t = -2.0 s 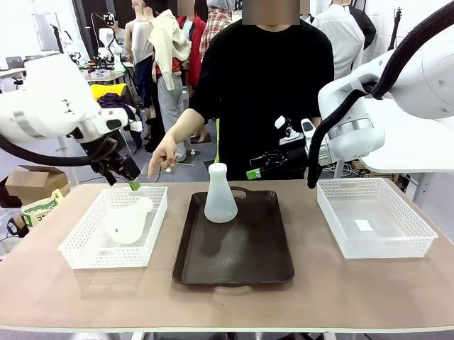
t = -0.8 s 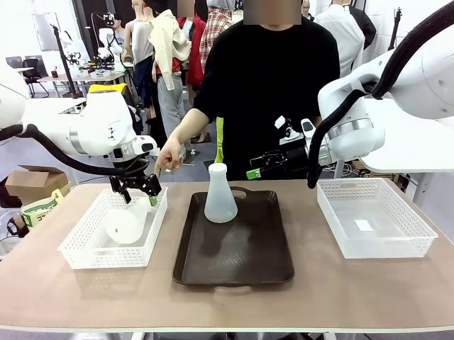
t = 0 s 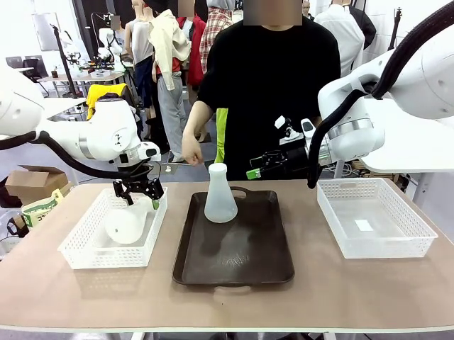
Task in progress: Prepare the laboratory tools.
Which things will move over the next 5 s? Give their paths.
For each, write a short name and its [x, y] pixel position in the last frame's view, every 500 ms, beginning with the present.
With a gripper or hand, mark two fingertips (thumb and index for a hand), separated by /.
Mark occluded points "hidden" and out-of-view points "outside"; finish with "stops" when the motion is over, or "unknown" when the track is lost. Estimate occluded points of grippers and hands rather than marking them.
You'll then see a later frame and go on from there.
translucent white conical flask: [128, 222] [128, 222] [126, 221] [126, 221] [126, 221] [126, 221] [111, 203] [98, 183] stops
hand on the left: [201, 162]/[195, 165] [209, 178]/[204, 181] [221, 180]/[216, 186] [219, 180]/[215, 186] [217, 180]/[213, 186] [216, 180]/[212, 186] [215, 180]/[212, 187] [214, 180]/[209, 187] [218, 179]/[214, 186] [229, 176]/[224, 183] [225, 177]/[220, 184]
hand on the right: outside outside outside outside outside outside outside outside [268, 147]/[272, 153] [260, 170]/[261, 186] [256, 169]/[257, 186]
robot's left gripper: [156, 208]/[133, 207] [153, 210]/[137, 209] [153, 210]/[139, 209] [153, 210]/[140, 209] [153, 210]/[140, 209] [153, 210]/[140, 209] [142, 197]/[128, 196] [129, 170]/[114, 170] stops

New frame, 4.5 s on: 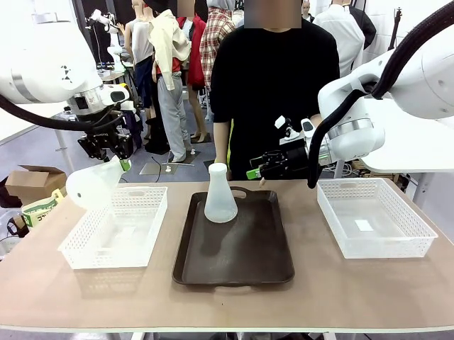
translucent white conical flask: [94, 184] [95, 184] [95, 184] [118, 162] [137, 129] [146, 125] [155, 133] [179, 144] [204, 171] [210, 179] [214, 184]
hand on the left: [229, 176]/[224, 183] [225, 177]/[220, 184] [220, 177]/[216, 184] [212, 177]/[207, 184] [206, 179]/[202, 186] [203, 180]/[199, 187] [202, 181]/[198, 188] outside outside outside outside
hand on the right: [260, 170]/[261, 186] [256, 169]/[257, 186] [251, 168]/[253, 186] [244, 163]/[247, 181] [241, 162]/[246, 179] [240, 160]/[245, 176] [240, 162]/[247, 177] [242, 165]/[249, 179] [250, 158]/[257, 167] [279, 173]/[286, 179] [285, 177]/[290, 184]
robot's left gripper: [127, 169]/[111, 169] [127, 169]/[111, 169] [127, 169]/[111, 169] [147, 142]/[136, 143] [163, 97]/[158, 96] [158, 96]/[151, 95] [170, 107]/[164, 105] [196, 117]/[187, 109] [220, 148]/[212, 141] [223, 155]/[215, 147] [225, 157]/[217, 150]

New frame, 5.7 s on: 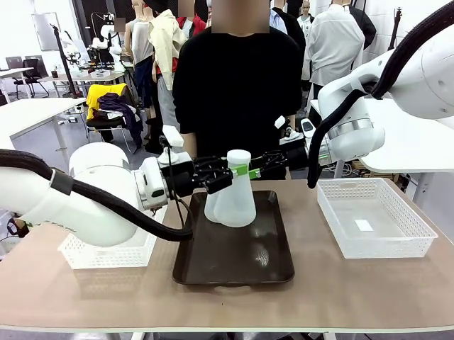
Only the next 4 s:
translucent white conical flask: [236, 193] [237, 217] [229, 225] [227, 225] [228, 230] stops
robot's left gripper: [246, 168]/[239, 159] [248, 198]/[242, 190] [238, 198]/[231, 190] [236, 203]/[230, 194] [235, 218]/[225, 202] stops

